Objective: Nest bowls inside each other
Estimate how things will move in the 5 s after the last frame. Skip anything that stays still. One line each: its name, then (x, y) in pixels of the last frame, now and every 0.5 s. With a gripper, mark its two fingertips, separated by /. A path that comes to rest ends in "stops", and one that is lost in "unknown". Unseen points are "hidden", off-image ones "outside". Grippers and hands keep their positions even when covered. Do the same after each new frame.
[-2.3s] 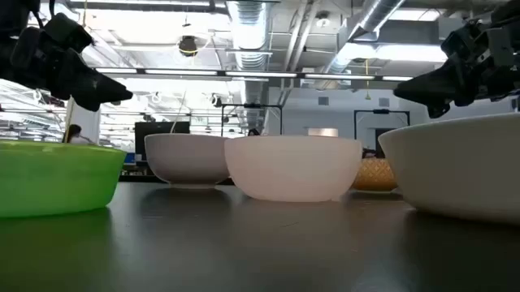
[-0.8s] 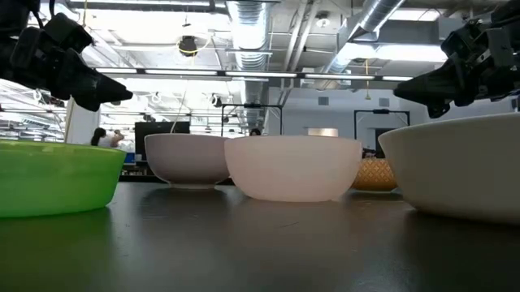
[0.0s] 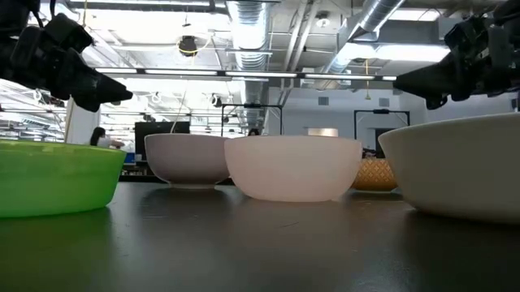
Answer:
pale pink bowl: (293, 168) (293, 168) (293, 168) (293, 168) (287, 159) (262, 128) (229, 85) (201, 88) (195, 128) (193, 141) (194, 150)
right gripper: (392, 84)/(396, 78) (362, 85)/(363, 76) (317, 100)/(312, 88) (301, 130)/(297, 122) (298, 148)/(297, 146) (289, 118)/(289, 116) (260, 85)/(262, 85) (228, 93)/(233, 95) (222, 128)/(226, 130) (220, 134)/(230, 135) (219, 124)/(230, 127)

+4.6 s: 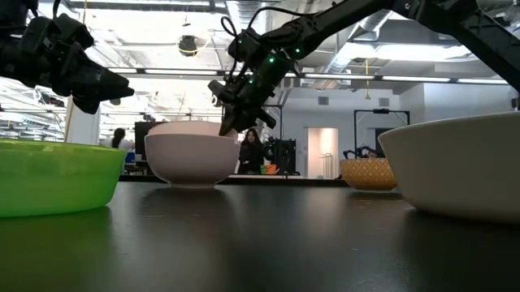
right gripper: (219, 135)/(232, 135) (219, 119)/(229, 124) (216, 107)/(220, 106) (215, 130)/(218, 129) (206, 124)/(210, 123) (205, 123)/(209, 122) (206, 133)/(210, 133) (186, 101)/(190, 100) (199, 119)/(202, 119) (208, 132)/(211, 132) (215, 134)/(219, 135)

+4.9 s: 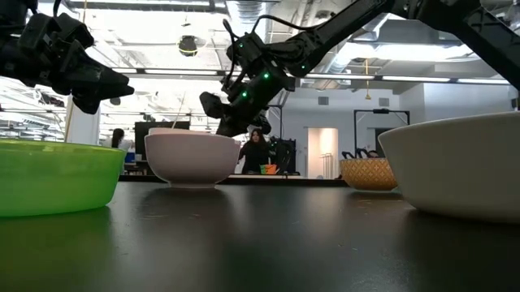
beige bowl: (487, 168) (487, 168) (487, 168) (487, 168) (487, 168) (404, 130) (320, 92) (246, 93) (191, 118) (191, 138) (193, 146)
right gripper: (215, 138)/(219, 139) (216, 110)/(219, 110) (334, 30)/(337, 28) outside outside outside (329, 69)/(338, 71) (283, 88)/(290, 90) (222, 116)/(227, 118) (220, 129)/(226, 130) (226, 117)/(237, 121)

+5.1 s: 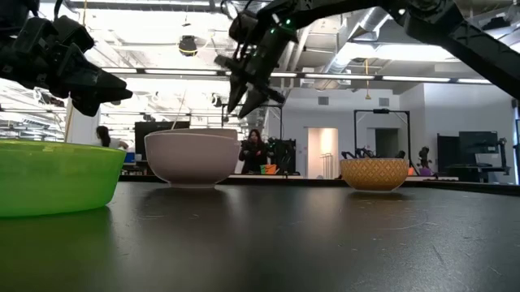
orange patterned bowl: (375, 174) (375, 174) (375, 174) (375, 174) (375, 174) (375, 174) (375, 174) (356, 142) (266, 99) (217, 92) (206, 111)
right gripper: (227, 114)/(240, 118) (184, 88)/(192, 92) (162, 103)/(175, 108) (282, 81)/(289, 81) (363, 122)/(372, 121) (381, 159)/(393, 159) (384, 171)/(390, 171) (371, 138)/(375, 138) (283, 98)/(288, 100) (235, 95)/(240, 97) (224, 116)/(228, 118)

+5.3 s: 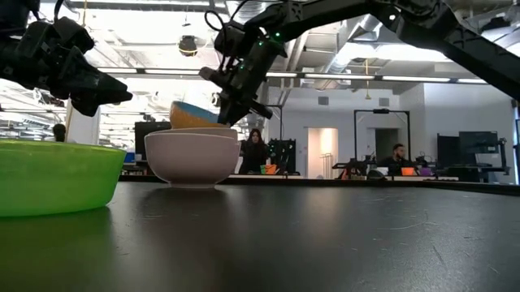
orange patterned bowl: (199, 122) (197, 130) (193, 140) hidden hidden hidden hidden hidden hidden hidden hidden
translucent green bowl: (41, 178) (41, 178) (41, 178) (41, 178) (41, 178) (41, 178) (49, 157) (118, 64) (179, 94) (186, 121) (187, 137)
right gripper: (217, 128)/(222, 130) (216, 135)/(223, 136) (210, 138)/(218, 138) (161, 123)/(180, 125) (113, 108)/(141, 113) (84, 127)/(119, 135) (91, 158)/(121, 165) (149, 73)/(160, 76) (197, 97)/(202, 99) (202, 122)/(207, 124) (201, 126)/(208, 128)

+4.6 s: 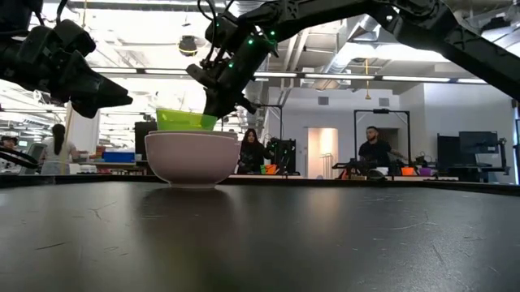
translucent green bowl: (186, 123) (188, 140) stops
right gripper: (201, 125)/(206, 127) (201, 126)/(209, 128) (239, 97)/(246, 102) (258, 29)/(264, 32) outside outside outside (407, 107)/(416, 97) (416, 139)/(431, 119) (418, 143)/(431, 121) (418, 143)/(431, 121)

